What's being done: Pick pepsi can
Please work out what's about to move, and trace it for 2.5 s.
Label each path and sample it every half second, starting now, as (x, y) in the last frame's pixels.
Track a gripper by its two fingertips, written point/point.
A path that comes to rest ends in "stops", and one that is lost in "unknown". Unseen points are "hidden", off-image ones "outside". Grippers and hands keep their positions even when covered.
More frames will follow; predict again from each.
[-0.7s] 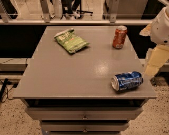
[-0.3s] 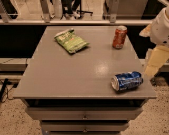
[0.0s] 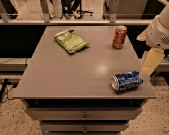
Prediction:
blue pepsi can: (127, 81) (127, 81) (127, 81) (127, 81) (126, 77) (126, 71)
robot gripper: (143, 78)/(137, 39) (140, 84)/(133, 48) (137, 89)/(130, 54) (133, 92)/(126, 60) (128, 86)/(125, 67) (131, 77)/(128, 61)

